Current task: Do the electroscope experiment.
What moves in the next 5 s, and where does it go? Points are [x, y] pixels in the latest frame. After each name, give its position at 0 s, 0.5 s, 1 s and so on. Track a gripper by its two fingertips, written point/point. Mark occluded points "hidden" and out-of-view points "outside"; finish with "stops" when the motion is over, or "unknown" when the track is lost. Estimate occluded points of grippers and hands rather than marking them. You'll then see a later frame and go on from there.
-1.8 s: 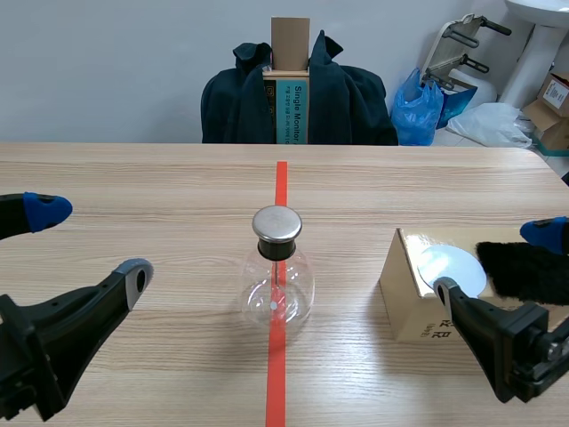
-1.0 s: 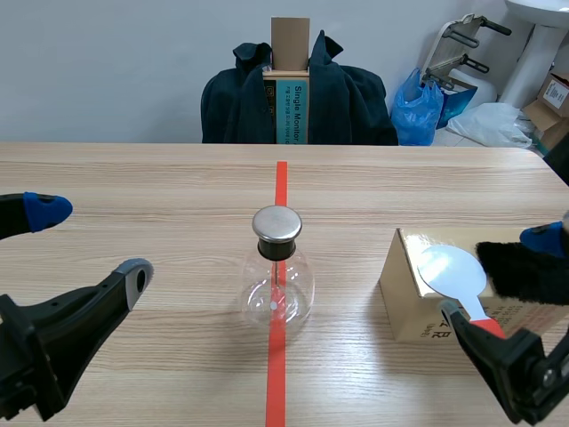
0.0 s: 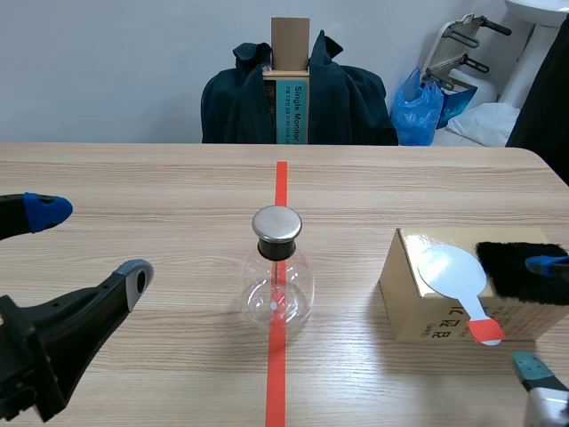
white round paddle with red-taped handle: [459, 286] [459, 286] [458, 284] [458, 282] [470, 258] [507, 213] hidden hidden hidden [493, 35] [367, 162]
robot's left gripper: [65, 213]/[138, 262] [65, 213]/[138, 262] [65, 213]/[138, 262] [65, 213]/[138, 262] [65, 213]/[138, 262] [66, 214]/[139, 267] [86, 243]/[124, 275] [111, 265]/[111, 265] [187, 301]/[187, 301] [214, 303]/[214, 303] [213, 303]/[213, 303]
robot's right gripper: [515, 353]/[535, 267] [463, 366]/[479, 289] [465, 341]/[486, 265] [475, 321]/[485, 288] [480, 305]/[481, 304] [536, 242]/[537, 241] outside outside outside [506, 41]/[507, 40] [394, 183]/[395, 182]

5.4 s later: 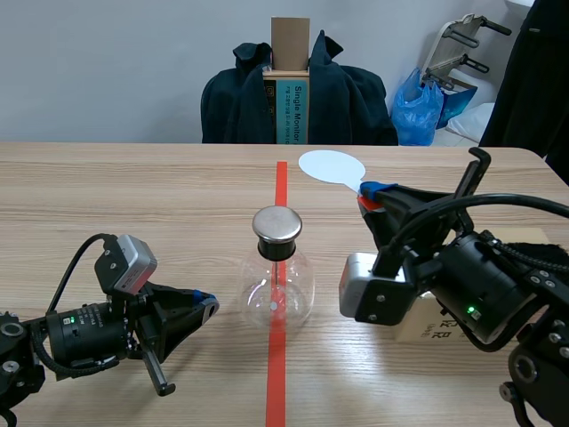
white round paddle with red-taped handle: [339, 174] [316, 194] [284, 218] [306, 209] [329, 201] [353, 191] [318, 206] [297, 219] [289, 224] [313, 211] [369, 180]
robot's right gripper: [364, 192]/[364, 190] [344, 210]/[344, 208] [318, 233]/[318, 232] [317, 244]/[317, 243] [355, 216]/[355, 215] [374, 207]/[375, 206] [344, 222]/[345, 221] [323, 237]/[324, 236] [317, 243]/[317, 242] [331, 231]/[331, 230] [375, 207]/[375, 206]

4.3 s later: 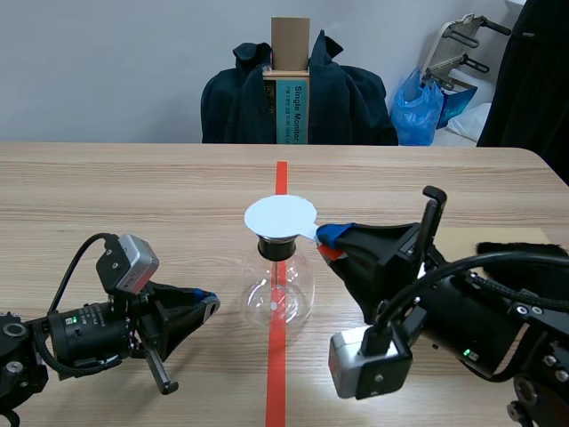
white round paddle with red-taped handle: [291, 223] [346, 192] [402, 161] [474, 119] [567, 61] hidden hidden hidden hidden [553, 278] [561, 282]
robot's left gripper: [214, 301]/[214, 301] [214, 301]/[214, 301] [214, 301]/[214, 301] [214, 301]/[214, 301] [210, 292]/[210, 292] [118, 272]/[140, 363] [97, 287]/[120, 395] [97, 286]/[121, 393] stops
robot's right gripper: [322, 238]/[322, 237] [353, 217]/[353, 216] [403, 198]/[403, 197] [518, 122]/[519, 121] outside outside outside outside [549, 299]/[549, 298] [562, 306]/[563, 305] [557, 316]/[558, 315]

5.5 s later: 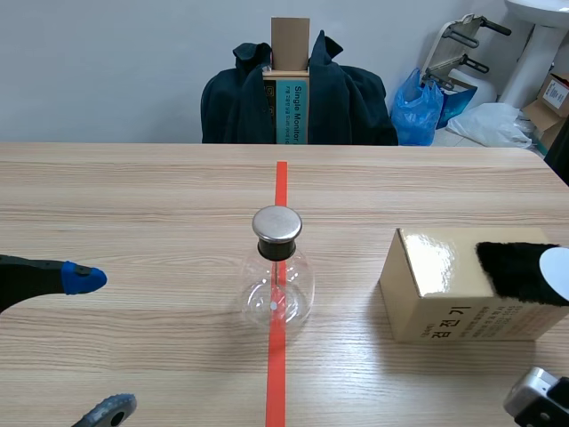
white round paddle with red-taped handle: [567, 286] [549, 284] [545, 270] [555, 249] [565, 228] hidden hidden hidden [381, 73] [346, 124] [342, 180]
robot's left gripper: [99, 286]/[125, 392] [99, 286]/[125, 392] [99, 286]/[125, 392] [99, 286]/[125, 392] [99, 286]/[125, 392] [103, 305]/[125, 395] [114, 286]/[114, 286] [194, 303]/[194, 303] [211, 295]/[211, 295] stops
robot's right gripper: outside outside [562, 316]/[563, 315] [558, 316]/[559, 315] outside outside outside outside [459, 40]/[461, 38] [362, 149]/[363, 148] [366, 197]/[367, 196]

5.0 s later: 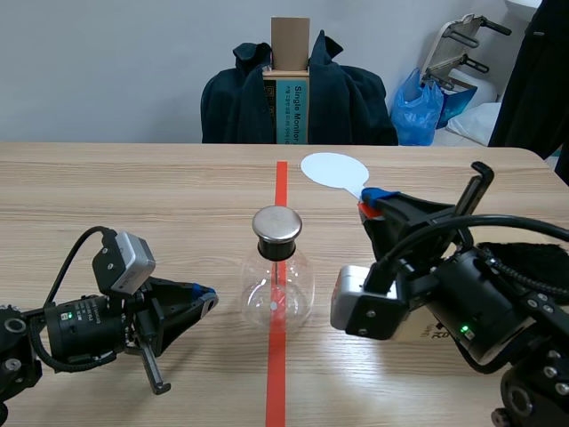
white round paddle with red-taped handle: [341, 179] [347, 199] [336, 200] [302, 209] [294, 213] [328, 198] [362, 190] [335, 196] [294, 213] [292, 214] [320, 203]
robot's right gripper: [366, 197]/[366, 196] [369, 218]/[370, 217] [359, 217]/[359, 216] [329, 228]/[329, 227] [319, 234]/[319, 233] [350, 218]/[350, 216] [382, 208]/[382, 207] [360, 214]/[361, 213] [323, 231]/[324, 230] [319, 234]/[319, 233] [345, 220]/[346, 219]

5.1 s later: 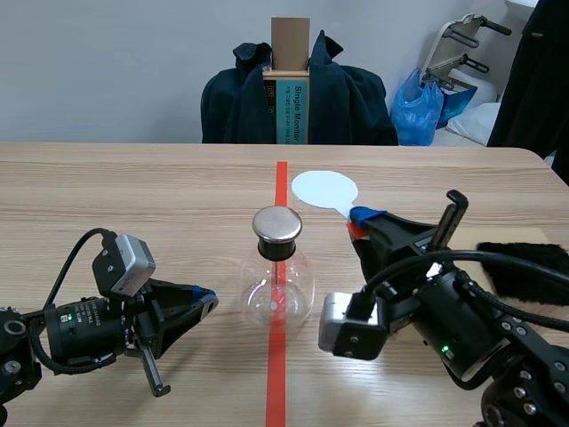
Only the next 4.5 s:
white round paddle with red-taped handle: [331, 198] [316, 205] [302, 211] [291, 216] [291, 216] [291, 216] [307, 209] [334, 198] [328, 201] [299, 214]
robot's right gripper: [355, 216]/[355, 215] [379, 208]/[380, 206] [341, 222]/[341, 221] [321, 235]/[321, 234] [321, 235]/[321, 234] [321, 235]/[321, 234] [324, 233]/[324, 232] [354, 216]/[354, 215] [373, 209]/[374, 208] [329, 231]/[329, 230]

